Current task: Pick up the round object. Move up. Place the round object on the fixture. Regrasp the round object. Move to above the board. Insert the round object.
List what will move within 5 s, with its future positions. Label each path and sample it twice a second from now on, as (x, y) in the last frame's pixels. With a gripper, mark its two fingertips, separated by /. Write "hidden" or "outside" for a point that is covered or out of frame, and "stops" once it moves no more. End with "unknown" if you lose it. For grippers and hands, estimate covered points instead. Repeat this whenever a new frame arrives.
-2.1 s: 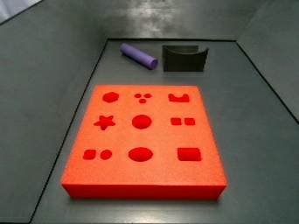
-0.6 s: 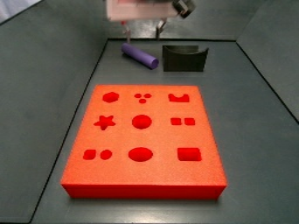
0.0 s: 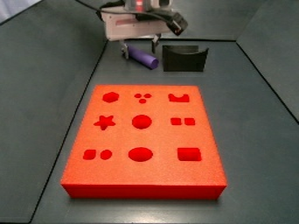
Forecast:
purple cylinder peg: (140, 56) (141, 56) (142, 56) (142, 51) (143, 39) (144, 25) (146, 12) (153, 6) (160, 2) (172, 1) (181, 2)
gripper: (153, 54)/(130, 58) (147, 56)/(136, 58) (148, 56)/(137, 58) (148, 55)/(138, 58) (148, 42)/(137, 44) (149, 27)/(137, 29) (148, 8)/(136, 9) (154, 2)/(140, 2) (168, 3)/(153, 3) (181, 4)/(165, 4) (191, 6)/(176, 6)

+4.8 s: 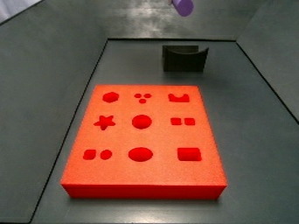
purple cylinder peg: (179, 1) (182, 4) (185, 7) (188, 9) (188, 31) (186, 48) stops
gripper: (187, 5)/(172, 5) (197, 7)/(182, 7) (198, 6)/(183, 6) (196, 13)/(182, 14) (194, 39)/(181, 38) (193, 52)/(180, 52) (201, 53)/(173, 52) (205, 34)/(176, 33) (211, 14)/(179, 12) outside outside

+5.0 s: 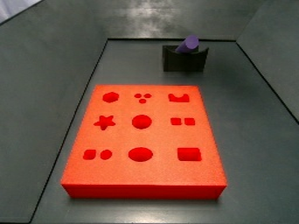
purple cylinder peg: (186, 48) (186, 48) (186, 48) (186, 48) (186, 48) (186, 48) (186, 48) (184, 43) (180, 19) (170, 4) hidden
gripper: outside outside outside outside outside (210, 9)/(177, 8) (205, 36)/(175, 36) (195, 41)/(181, 41) (189, 19)/(175, 18) outside outside

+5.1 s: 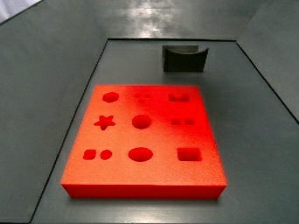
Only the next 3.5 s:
purple cylinder peg: hidden hidden hidden (143, 9) (146, 31) (149, 52) (140, 75) (139, 87)
gripper: outside outside outside outside outside (168, 32)/(139, 29) (155, 59)/(130, 57) (154, 73)/(129, 70)

